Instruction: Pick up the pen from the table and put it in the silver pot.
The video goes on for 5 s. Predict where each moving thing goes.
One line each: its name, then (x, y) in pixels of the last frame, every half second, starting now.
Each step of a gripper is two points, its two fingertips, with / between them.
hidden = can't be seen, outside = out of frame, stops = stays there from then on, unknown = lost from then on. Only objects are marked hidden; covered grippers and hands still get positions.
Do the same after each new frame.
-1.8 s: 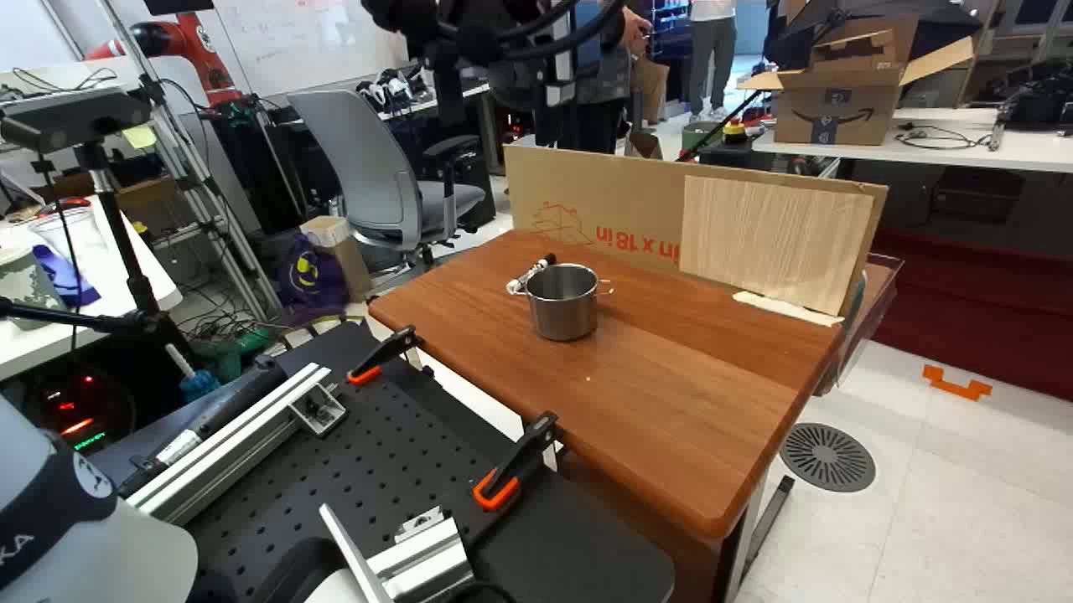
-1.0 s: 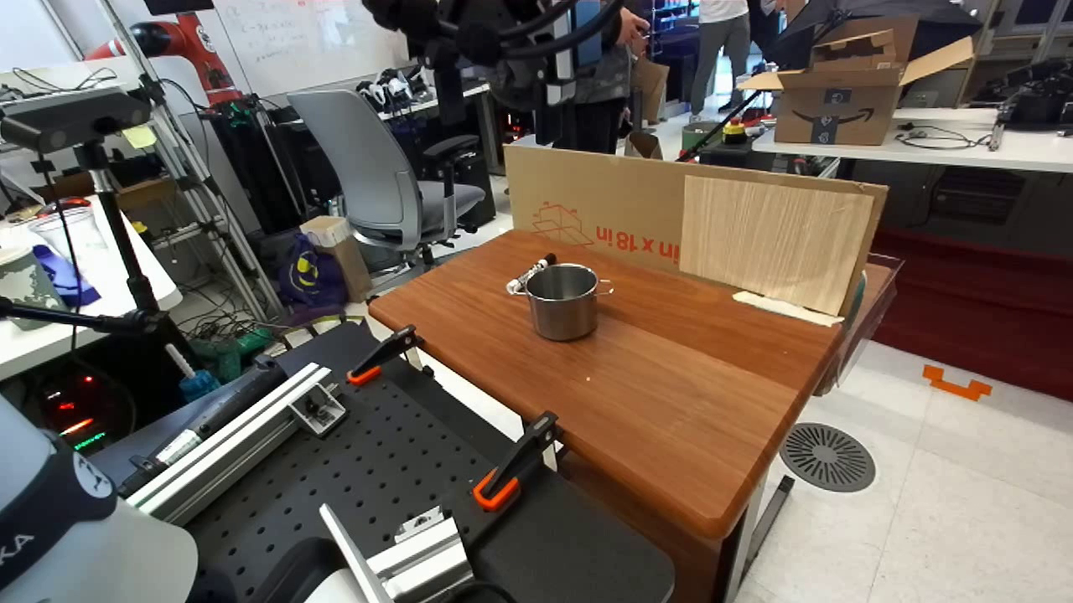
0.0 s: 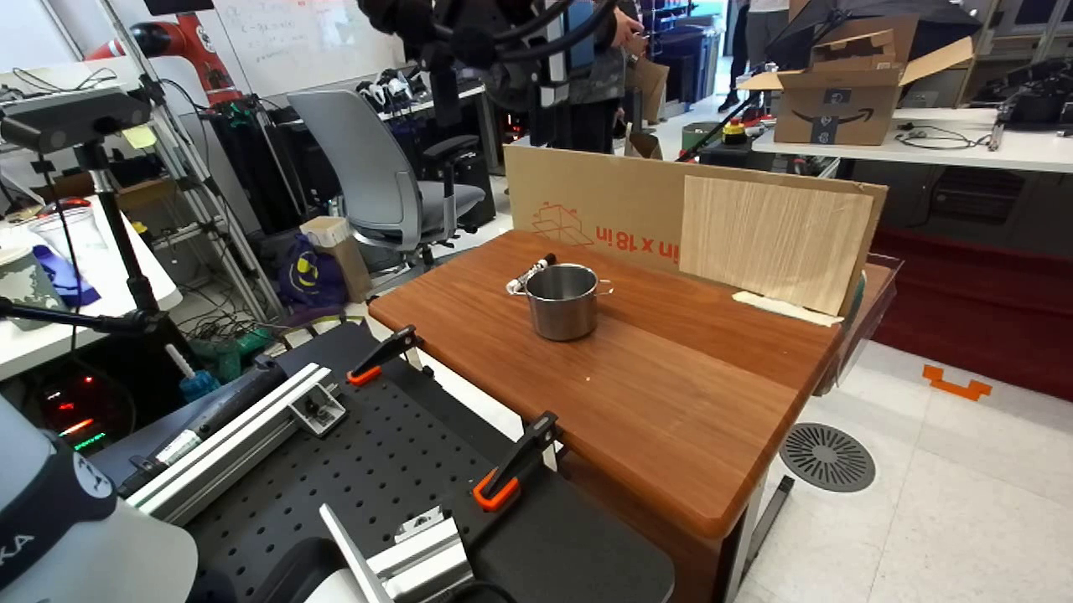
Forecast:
gripper: (543, 142)/(456, 125) (488, 145)/(423, 135) (524, 147)/(471, 147) (558, 190)/(507, 190) (564, 219)/(517, 216) (570, 240)/(526, 237) (573, 247)/(530, 242) (572, 246)/(529, 242) (572, 246)/(529, 242) (569, 248)/(526, 243) (564, 262)/(523, 254)

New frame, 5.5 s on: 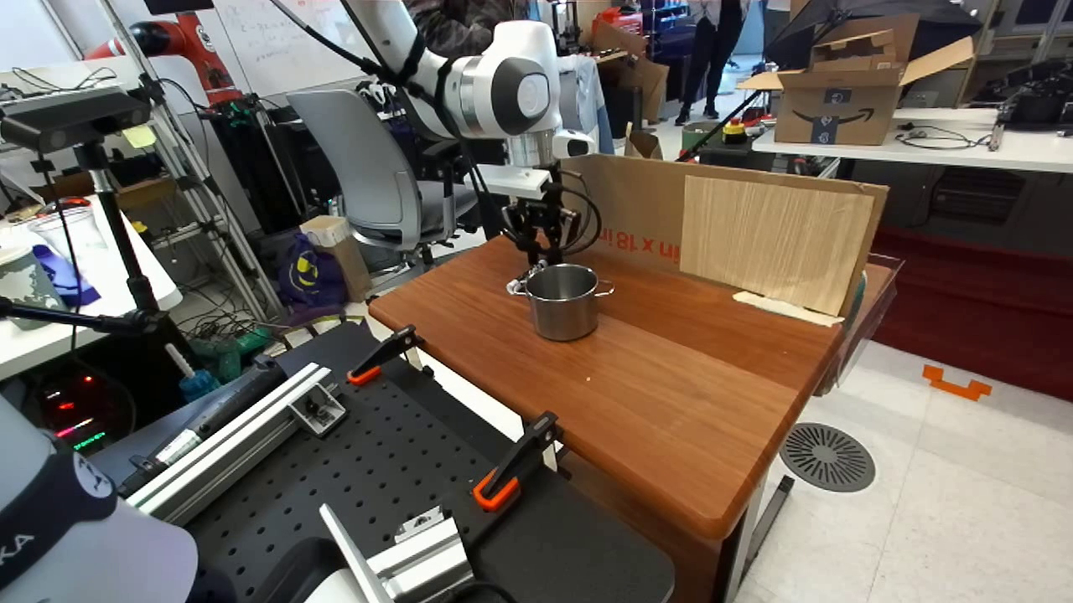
white marker pen with black cap: (531, 273) (528, 264) (524, 255) (527, 240) (551, 216) (571, 211) (560, 227) (555, 238) (561, 239) (563, 249) (566, 258)
gripper: (558, 267)/(535, 262) (550, 264)/(541, 262) (545, 259)/(537, 257) (551, 223)/(542, 221) (576, 196)/(568, 194) (601, 182)/(593, 180) (580, 208)/(572, 207) (583, 209)/(575, 208) (591, 209)/(583, 208) (593, 220)/(586, 218) (596, 231)/(589, 229)

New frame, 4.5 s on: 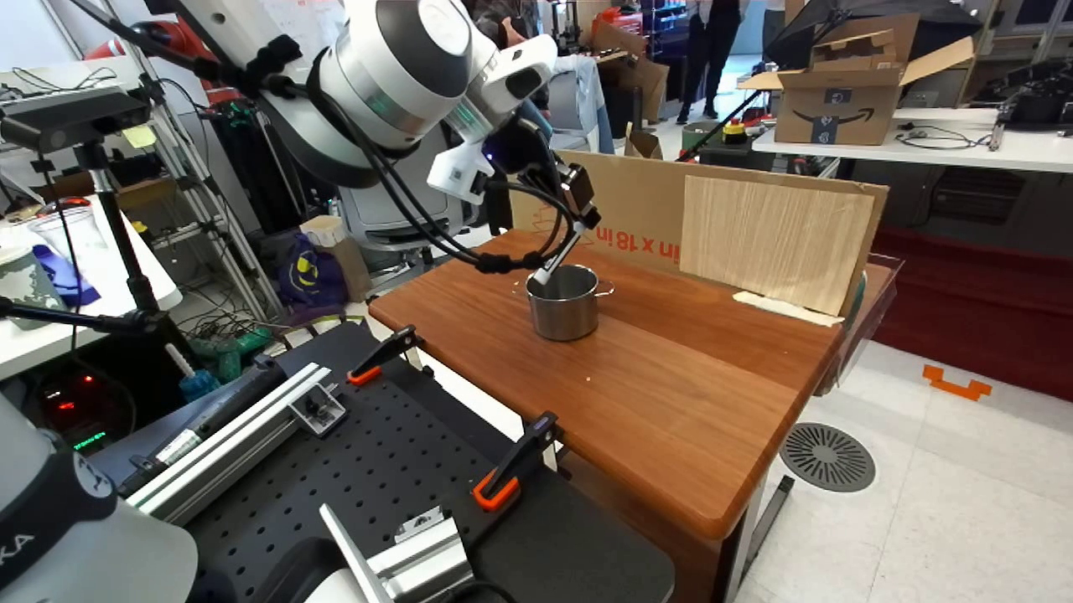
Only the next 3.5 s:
white marker pen with black cap: (563, 250) (566, 259) (568, 266) (570, 272) stops
gripper: (594, 221)/(586, 219) (597, 232)/(590, 230) (602, 246)/(594, 243) (611, 248)/(599, 244) (619, 248)/(588, 237) (621, 246)/(585, 234) (622, 244)/(585, 232) (611, 230)/(573, 217)

